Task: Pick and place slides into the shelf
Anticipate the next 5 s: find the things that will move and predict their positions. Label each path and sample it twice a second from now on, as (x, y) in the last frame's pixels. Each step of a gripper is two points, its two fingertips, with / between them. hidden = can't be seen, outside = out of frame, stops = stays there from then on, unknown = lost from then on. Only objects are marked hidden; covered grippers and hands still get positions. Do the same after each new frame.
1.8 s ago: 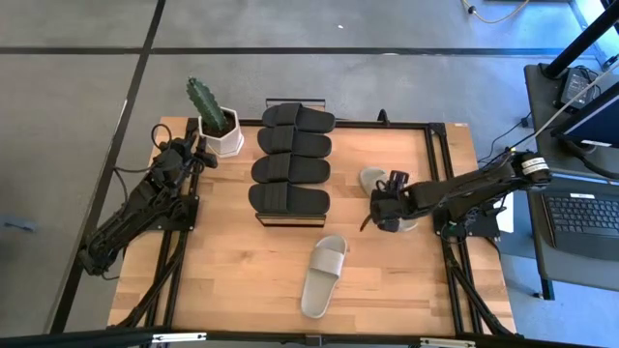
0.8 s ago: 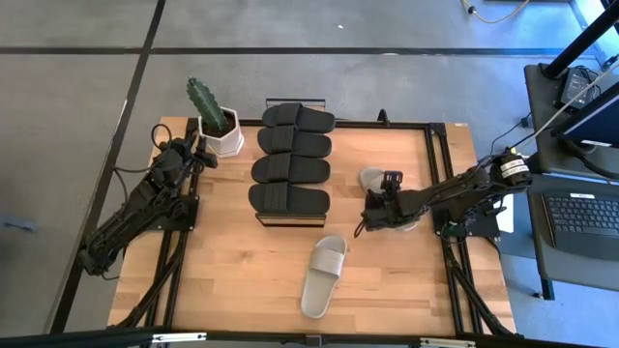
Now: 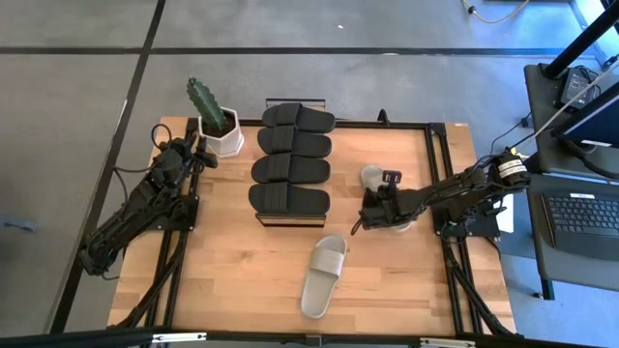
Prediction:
light gray slide sandal: (387, 198) (378, 199) (372, 194) (369, 177) (362, 168) (352, 168) (342, 169) (336, 169) stops
robot's right gripper: (379, 190)/(379, 189) (371, 191)/(371, 190) (365, 185)/(366, 184) (365, 166)/(365, 165) (359, 152)/(359, 151) (345, 163)/(345, 162) (334, 166)/(333, 165) (330, 167)/(330, 164) (331, 169)/(330, 163) (331, 170)/(331, 162) (333, 174)/(332, 167)

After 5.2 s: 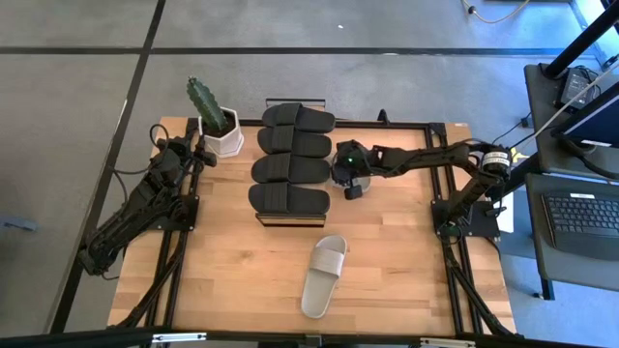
light gray slide sandal: (336, 170) (334, 170) (331, 172) (318, 168) (315, 167) (315, 167) (314, 168) (310, 168) (306, 168) (303, 168) (301, 168)
robot's right gripper: (333, 177)/(332, 168) (354, 188)/(355, 174) (366, 196)/(371, 183) (349, 179)/(355, 167) (356, 173)/(360, 160) (352, 171)/(355, 158) (354, 175)/(357, 162) (347, 175)/(349, 162) (338, 177)/(340, 164) (336, 175)/(338, 162) (346, 174)/(349, 161)

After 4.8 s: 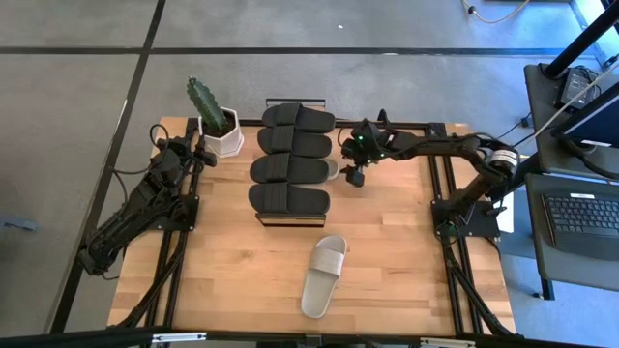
robot's left gripper: (194, 133)/(203, 135) (194, 133)/(203, 135) (194, 133)/(203, 135) (194, 133)/(203, 135) (236, 164)/(238, 172) (239, 189)/(237, 199) (240, 204)/(236, 214) stops
robot's right gripper: (340, 172)/(342, 159) (348, 182)/(351, 170) (344, 199)/(347, 186) (340, 236)/(343, 223) (338, 275)/(336, 259) (340, 279)/(338, 262) (336, 274)/(334, 256) (331, 278)/(329, 261) (333, 281)/(332, 264) (329, 290)/(329, 272) (330, 291)/(333, 274)

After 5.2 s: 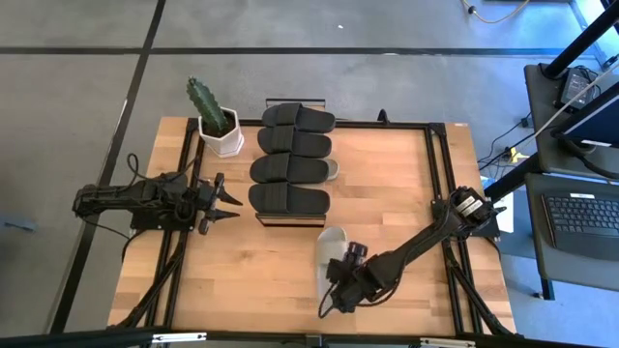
light gray slide sandal: (333, 268) (350, 251) (357, 241) stops
robot's right gripper: (335, 283)/(339, 266) (354, 249)/(360, 234) (367, 247)/(377, 233) (385, 291)/(387, 273) (380, 303)/(382, 284) (370, 303)/(372, 284) (381, 289)/(377, 274) (385, 279)/(384, 264) (387, 273)/(387, 259) (382, 273)/(381, 259) (380, 271)/(378, 257)

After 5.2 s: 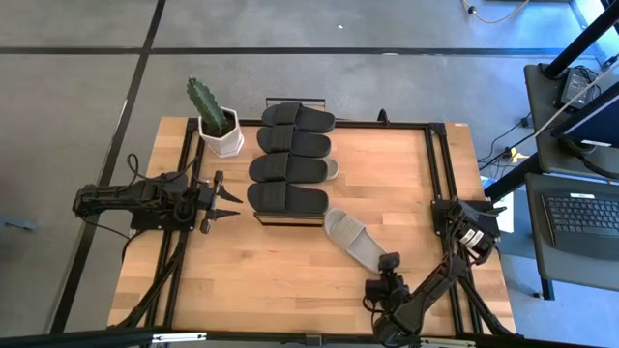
light gray slide sandal: (357, 241) (356, 239) (366, 230) (374, 208) (362, 206) (349, 203) (339, 197) (330, 192) (320, 190) (311, 188) (305, 187)
robot's right gripper: (379, 271)/(379, 257) (378, 268)/(378, 261) (383, 260)/(383, 257) (393, 240)/(394, 238) (387, 229)/(387, 227) (373, 224)/(372, 222) (362, 215)/(361, 213) (362, 202)/(360, 201) (352, 201)/(351, 199) (343, 190)/(342, 188) (340, 190)/(339, 188)

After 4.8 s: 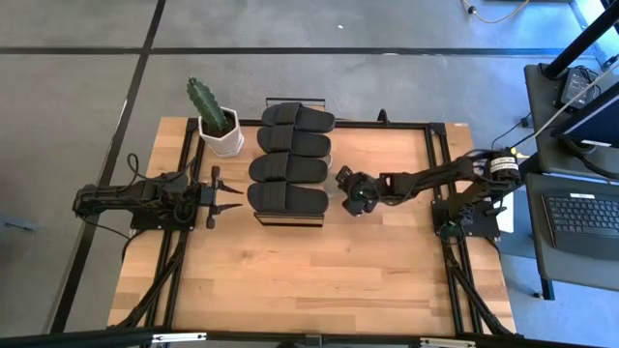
robot's right gripper: (340, 188)/(339, 186) (336, 191)/(334, 189) (331, 190)/(329, 189) (330, 190)/(329, 189) (329, 191)/(328, 189) (329, 191)/(327, 189) (327, 191)/(326, 189) (328, 192)/(326, 189) (330, 191)/(326, 185) (332, 194)/(327, 188) (340, 198)/(336, 191)

